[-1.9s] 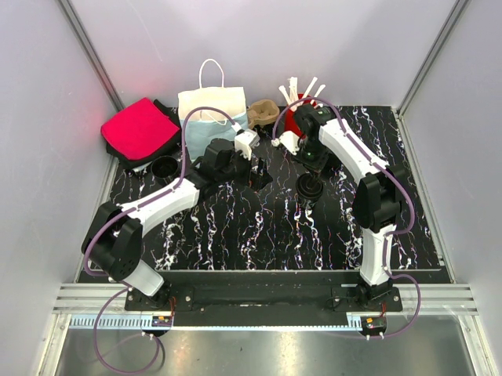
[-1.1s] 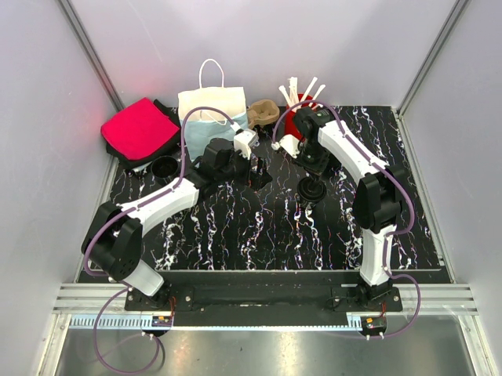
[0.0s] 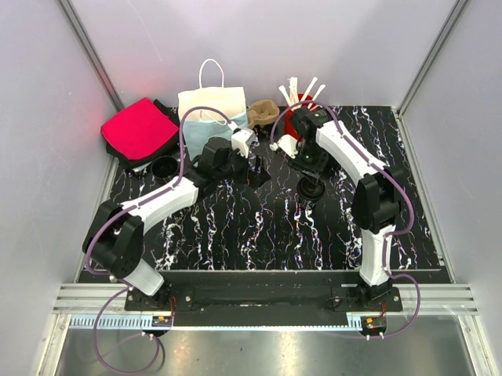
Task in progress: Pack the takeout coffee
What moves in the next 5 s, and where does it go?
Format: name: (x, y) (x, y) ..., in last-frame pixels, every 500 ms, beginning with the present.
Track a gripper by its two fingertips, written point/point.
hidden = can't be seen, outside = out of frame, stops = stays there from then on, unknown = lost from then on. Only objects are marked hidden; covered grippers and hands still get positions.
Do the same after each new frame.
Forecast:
robot's left gripper: (251, 167)/(270, 177) (256, 169)/(274, 178) (278, 170)/(295, 179) (288, 173)/(304, 181) (292, 179)/(308, 186) (294, 181)/(308, 187) (299, 184)/(309, 187) (302, 183)/(307, 185) (300, 184)/(307, 186) (299, 184)/(307, 186) (294, 175)/(302, 175)
robot's right gripper: (315, 183)/(319, 175) (318, 182)/(326, 167) (323, 193)/(333, 184) (318, 183)/(329, 179) (314, 185)/(324, 183) (313, 188)/(321, 189) (314, 187)/(320, 188) (314, 187)/(319, 188) (313, 187)/(318, 188) (312, 187)/(317, 188) (307, 190)/(311, 190)

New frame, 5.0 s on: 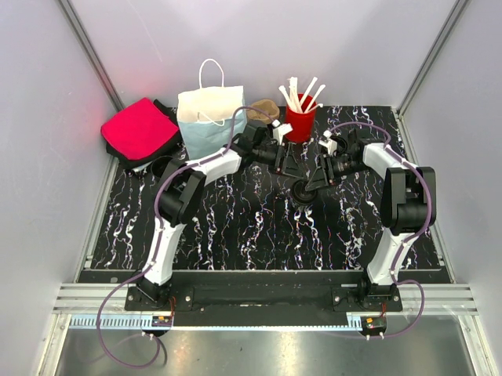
dark coffee cup with black lid: (303, 194) (302, 197) (301, 199) (300, 201) (301, 203) (301, 205) stops
robot's left gripper: (295, 176)/(303, 176) (291, 177)/(298, 177) (293, 184)/(297, 184) (294, 187)/(296, 187) (292, 191)/(296, 192) (291, 192)/(296, 194) (282, 179)/(290, 182) (281, 199)/(291, 205) (280, 206)/(291, 210) (284, 208)/(296, 211) (288, 209)/(299, 212)

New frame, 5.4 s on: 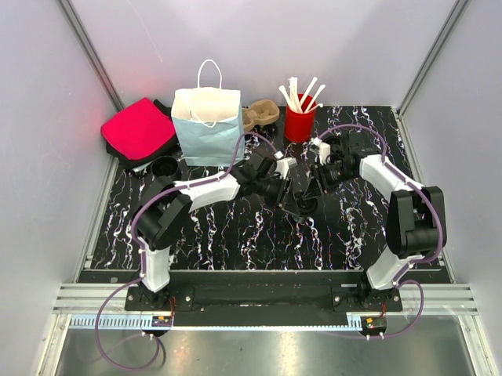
dark coffee cup with black lid: (304, 206) (304, 206) (304, 206) (307, 206) (307, 206) (307, 206) (307, 206) (307, 206) (306, 205) (306, 203) (309, 191)
robot's left gripper: (293, 213)/(298, 214) (291, 213)/(299, 214) (282, 200)/(293, 203) (281, 200)/(294, 204) (280, 190)/(295, 198) (253, 154)/(263, 170) (216, 144)/(231, 161) (207, 143)/(224, 155) (207, 144)/(224, 156) (205, 142)/(223, 153) (195, 117)/(216, 136)
robot's right gripper: (305, 198)/(309, 196) (306, 198)/(310, 195) (306, 197)/(312, 194) (308, 197)/(317, 192) (312, 183)/(321, 176) (314, 178)/(317, 169) (305, 190)/(307, 178) (307, 194)/(308, 184) (306, 193)/(307, 190) (308, 193)/(308, 193) (311, 181)/(311, 181)

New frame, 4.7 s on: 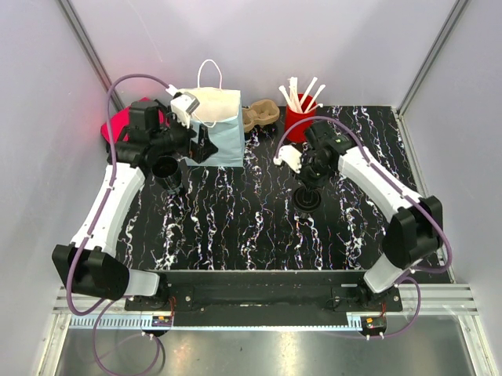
dark coffee cup with black lid: (306, 201) (311, 182) (318, 174) (318, 174) (318, 173) (320, 163) (322, 154) (322, 146) (323, 146) (327, 133) (329, 121)
light blue paper bag: (209, 127) (209, 127) (212, 127) (218, 129) (221, 131) (221, 131) (221, 131) (222, 131) (231, 136) (255, 157) (276, 182)
robot's left gripper: (197, 135)/(218, 148) (205, 109)/(223, 132) (226, 108)/(237, 137) (233, 111)/(243, 141) (226, 118)/(236, 151) (211, 107)/(224, 135) (220, 111)/(226, 129) (227, 127)/(229, 135) (238, 136)/(238, 136) (266, 151)/(266, 151) (290, 165)/(296, 175)
robot's right gripper: (309, 188)/(309, 188) (320, 171)/(320, 171) (329, 164)/(329, 164) (329, 164)/(329, 164) (330, 163)/(330, 163) (333, 153)/(333, 153) (336, 144)/(336, 144) (337, 136)/(337, 136) (339, 136)/(339, 136) (352, 120)/(352, 120) (352, 110)/(352, 110)

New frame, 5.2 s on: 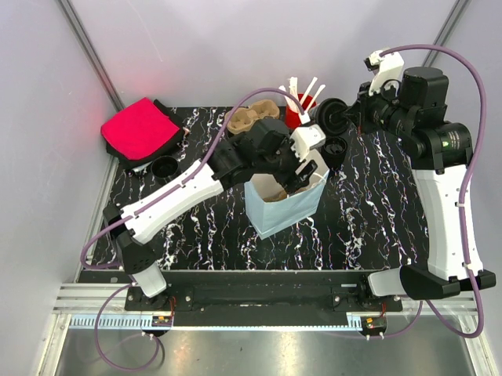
dark coffee cup with black lid: (329, 117) (312, 143) (298, 157) (288, 167) (281, 178) (276, 186) (274, 190) stops
robot's left gripper: (295, 162)/(308, 182) (288, 135)/(307, 162) (248, 109)/(271, 131) (253, 113)/(274, 133) (257, 121)/(268, 131) (262, 125)/(264, 126) (261, 123)/(261, 123) (261, 123)/(261, 123) (262, 125)/(262, 125) stops
robot's right gripper: (348, 112)/(348, 112) (329, 137)/(329, 137) (315, 149)/(315, 149) (302, 158)/(302, 158) (295, 167)/(295, 167) (287, 176)/(287, 176) (285, 183)/(285, 183) stops

